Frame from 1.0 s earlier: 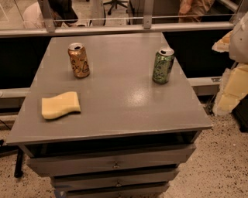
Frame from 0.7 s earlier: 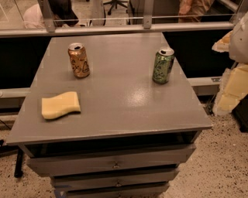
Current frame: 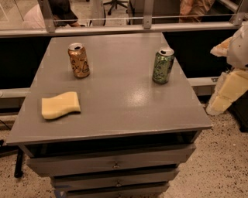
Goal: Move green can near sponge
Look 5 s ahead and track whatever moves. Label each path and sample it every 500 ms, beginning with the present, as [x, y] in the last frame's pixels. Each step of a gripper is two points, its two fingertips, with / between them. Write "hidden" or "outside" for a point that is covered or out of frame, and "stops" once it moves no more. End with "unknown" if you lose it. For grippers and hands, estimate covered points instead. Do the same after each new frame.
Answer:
green soda can: [163, 66] [163, 66] [163, 66] [163, 66] [163, 66] [160, 66] [156, 68] [150, 63] [147, 58] [124, 68] [101, 81]
robot gripper: [210, 112]/[211, 52] [193, 100]/[206, 54] [177, 86]/[197, 54] [163, 84]/[183, 55] [151, 83]/[170, 54] [147, 78]/[164, 55] [147, 72]/[159, 57] [141, 67]/[154, 53] [137, 62]/[151, 48] [114, 73]/[127, 57] [90, 87]/[104, 70]

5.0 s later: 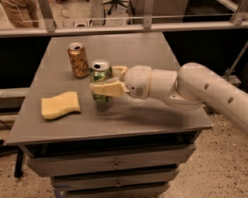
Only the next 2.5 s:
green soda can: [101, 81] [92, 90] [88, 93] [86, 94] stops
robot gripper: [90, 87]/[104, 70] [82, 97]/[95, 78] [78, 102]/[92, 79] [76, 104]/[92, 77] [74, 107]/[92, 75] [98, 103]/[121, 59]

